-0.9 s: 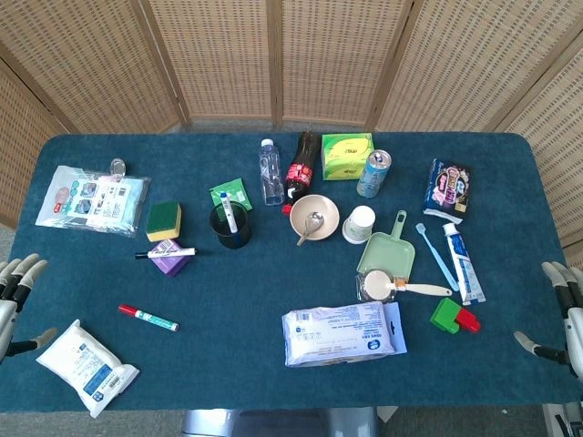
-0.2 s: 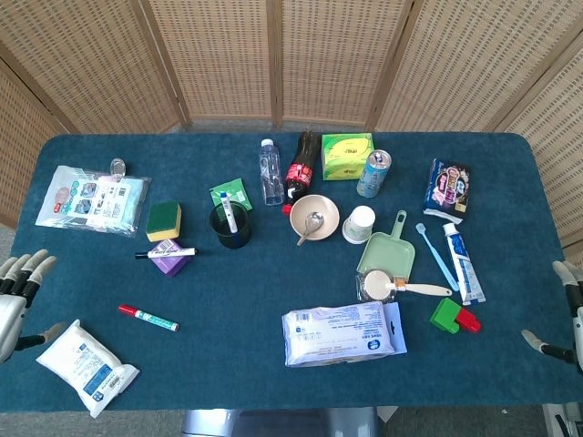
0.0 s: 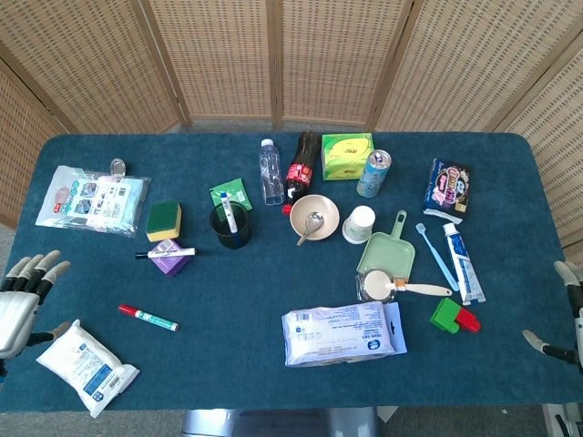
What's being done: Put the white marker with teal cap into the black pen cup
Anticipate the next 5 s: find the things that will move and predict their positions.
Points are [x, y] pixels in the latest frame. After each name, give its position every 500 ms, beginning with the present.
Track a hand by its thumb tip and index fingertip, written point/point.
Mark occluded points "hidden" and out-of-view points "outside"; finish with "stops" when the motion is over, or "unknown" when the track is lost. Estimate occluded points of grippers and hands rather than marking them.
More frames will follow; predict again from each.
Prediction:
teal and white marker with red cap: [148, 318] [148, 318] [148, 318] [148, 318] [148, 318] [148, 318] [148, 319] [143, 309] [128, 278] [120, 217] [157, 188]
left robot hand: [70, 324]/[69, 264] [95, 326]/[107, 287] [124, 328]/[136, 299] [140, 330]/[150, 306] [147, 328]/[155, 309] [149, 326]/[158, 309] [150, 326]/[159, 310] [146, 317]/[151, 301] [132, 287]/[137, 271] [128, 228]/[138, 216] [163, 203]/[174, 192]
right robot hand: [524, 331]/[556, 263] [527, 332]/[558, 263] [527, 333]/[559, 264] [529, 333]/[563, 264] [531, 332]/[566, 264] [532, 332]/[568, 263] [533, 332]/[569, 263] [531, 333]/[567, 264] [530, 333]/[566, 264] [532, 332]/[569, 263] [537, 332]/[576, 262]

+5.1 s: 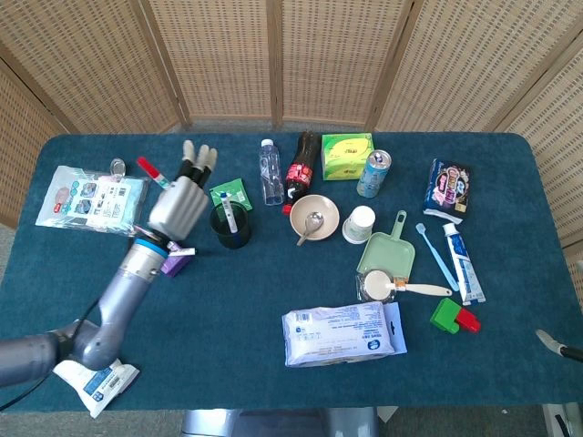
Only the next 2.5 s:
teal and white marker with red cap: [167, 184] [202, 191] [215, 195] [227, 210] [231, 215] [231, 215]
left robot hand: [172, 199]/[183, 188] [197, 201]/[211, 193] [210, 201]/[224, 194] [216, 202]/[232, 195] [182, 201]/[207, 177] [137, 202]/[168, 160]

